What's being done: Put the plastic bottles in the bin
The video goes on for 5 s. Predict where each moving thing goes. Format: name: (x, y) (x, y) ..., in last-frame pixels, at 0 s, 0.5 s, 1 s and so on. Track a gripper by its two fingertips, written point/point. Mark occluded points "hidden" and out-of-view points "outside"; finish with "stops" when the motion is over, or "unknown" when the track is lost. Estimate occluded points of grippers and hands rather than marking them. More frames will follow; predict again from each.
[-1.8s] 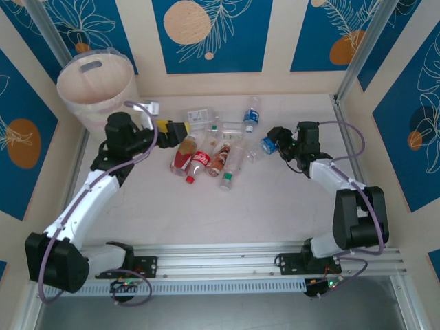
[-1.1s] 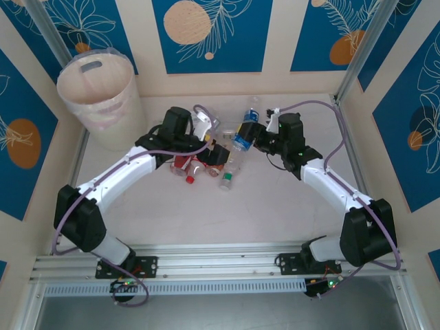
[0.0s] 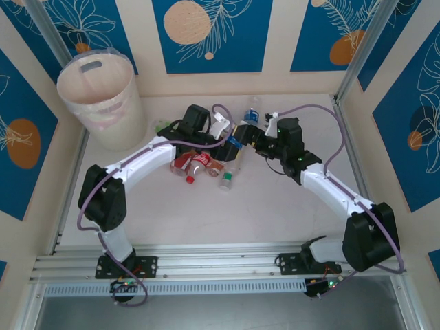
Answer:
blue-label water bottle: (232, 144) (216, 134) (197, 121) (146, 81) (96, 60) (91, 76) (96, 82) hidden hidden hidden hidden
robot's left gripper: (231, 148)/(239, 154) (219, 145)/(229, 151) (192, 123)/(205, 129) (140, 86)/(158, 86) (92, 71)/(108, 65) (95, 88)/(109, 81) (99, 92)/(119, 83) (103, 88)/(127, 78) (142, 90)/(167, 86) (174, 126)/(195, 125) (175, 137)/(196, 136)
robot's right gripper: (234, 132)/(248, 140) (255, 127)/(270, 136) (265, 131)/(280, 141) (250, 131)/(265, 137) (241, 131)/(258, 136) (239, 130)/(256, 136) (238, 131)/(255, 138) (241, 130)/(258, 138) (251, 133)/(269, 143) (257, 142)/(274, 153) (237, 140)/(256, 151)

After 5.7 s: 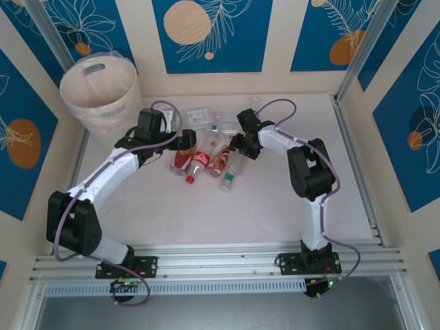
clear bottle with green neck band: (234, 164) (231, 162) (225, 157) (223, 156) (220, 152) (215, 147) (197, 132) (165, 101) (137, 81) (124, 78) (111, 75)
robot's left gripper: (171, 137)/(193, 137) (188, 139)/(206, 142) (216, 150)/(231, 161) (220, 147)/(233, 157) (222, 141)/(231, 148) (210, 141)/(220, 146) (196, 133)/(207, 137) (164, 98)/(178, 102) (114, 73)/(129, 71) (83, 60)/(97, 55) (85, 70)/(97, 64)
robot's right gripper: (234, 149)/(247, 154) (240, 141)/(251, 145) (224, 135)/(234, 136) (220, 135)/(231, 136) (219, 131)/(237, 136) (236, 120)/(254, 125) (255, 124)/(273, 133) (262, 126)/(279, 139) (262, 127)/(279, 140) (259, 130)/(275, 144) (259, 130)/(273, 145)

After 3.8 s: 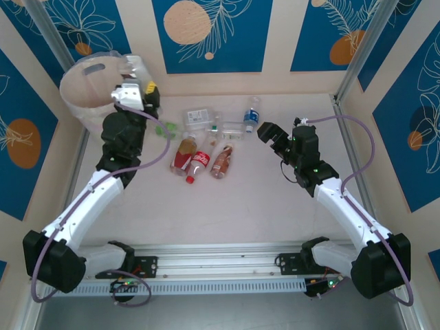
clear bottle with green neck band: (142, 82) (129, 79) (117, 76) (104, 73) hidden hidden hidden hidden (117, 98) stops
robot's left gripper: (134, 82)/(150, 83) (90, 62)/(105, 57) (82, 67)/(95, 61) (99, 75)/(110, 69) (108, 77)/(126, 69) (108, 77)/(131, 69) (101, 82)/(125, 70) (146, 112)/(173, 107) (169, 139)/(194, 142) (174, 151)/(194, 155) (175, 151)/(193, 155)
robot's right gripper: (263, 127)/(279, 140) (261, 129)/(277, 142) (259, 130)/(274, 144) (256, 132)/(271, 147) (256, 131)/(270, 146) (256, 132)/(271, 147) (263, 136)/(279, 152) stops

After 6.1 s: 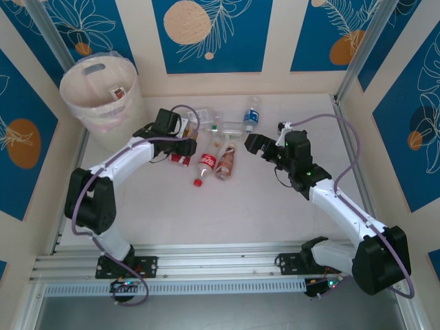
red and gold tea bottle: (186, 145) (189, 129) (168, 99) (127, 67) (92, 50) (88, 61) (95, 82) (97, 102) stops
robot's left gripper: (179, 145)/(192, 148) (186, 131)/(198, 134) (162, 98)/(177, 101) (123, 68)/(142, 66) (81, 54)/(101, 50) (76, 68)/(94, 67) (80, 65)/(107, 72) (81, 61)/(111, 65) (87, 67)/(116, 63) (118, 96)/(137, 84) (158, 131)/(176, 122)
robot's right gripper: (248, 138)/(266, 145) (234, 144)/(255, 140) (226, 143)/(246, 137) (224, 143)/(244, 136) (224, 142)/(244, 136) (223, 144)/(243, 137) (222, 143)/(242, 137) (224, 143)/(245, 137) (239, 141)/(261, 147) (223, 152)/(242, 159) (215, 167)/(234, 173)

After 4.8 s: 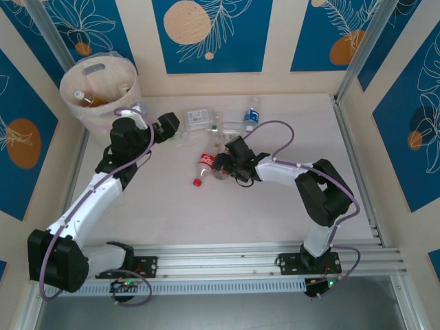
brown coffee bottle: (223, 162) (227, 159) (229, 158) (220, 160) (212, 157) (203, 154) (187, 142) (137, 92) (106, 82) (103, 95) (111, 105)
robot's left gripper: (158, 124)/(175, 115) (160, 146)/(177, 137) (171, 155)/(187, 149) (196, 159)/(206, 154) (201, 155)/(208, 151) (202, 146)/(206, 144) (176, 121)/(183, 119) (122, 66)/(133, 64) (83, 57)/(93, 53) (91, 78)/(101, 75) (104, 85)/(115, 83)
robot's right gripper: (218, 164)/(236, 172) (220, 168)/(234, 173) (227, 169)/(240, 170) (219, 179)/(230, 175) (207, 187)/(216, 179) (204, 184)/(216, 173) (232, 141)/(252, 137) (233, 129)/(253, 130) (234, 128)/(254, 129) (233, 131)/(253, 133) (232, 132)/(252, 134)

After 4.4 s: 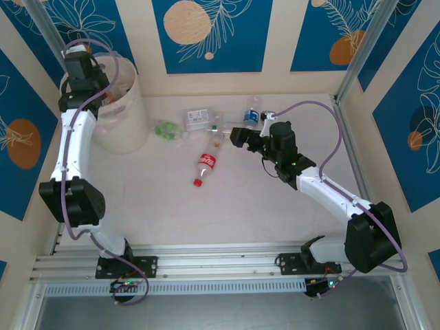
brown coffee bottle: (101, 93) (109, 103) (115, 111) hidden (113, 115) stops
cola bottle with red cap: (208, 159) (208, 159) (208, 159) (208, 159) (208, 159) (208, 159) (208, 159) (208, 159) (206, 161) (203, 156) (196, 144)
robot's left gripper: (86, 76)/(95, 72) (104, 83)/(112, 81) (108, 89)/(130, 83) (147, 93)/(173, 93) (165, 127)/(189, 126) (184, 157)/(207, 158) (195, 158)/(217, 162) (205, 149)/(222, 154) (207, 150)/(218, 154) (206, 141)/(215, 143) (198, 128)/(208, 130)
robot's right gripper: (234, 130)/(254, 132) (233, 132)/(252, 134) (232, 133)/(252, 136) (236, 133)/(256, 140) (225, 135)/(244, 145) (222, 139)/(241, 151) (231, 138)/(250, 150) (246, 137)/(264, 151) (251, 138)/(269, 152) (259, 137)/(278, 150) (251, 131)/(270, 136)

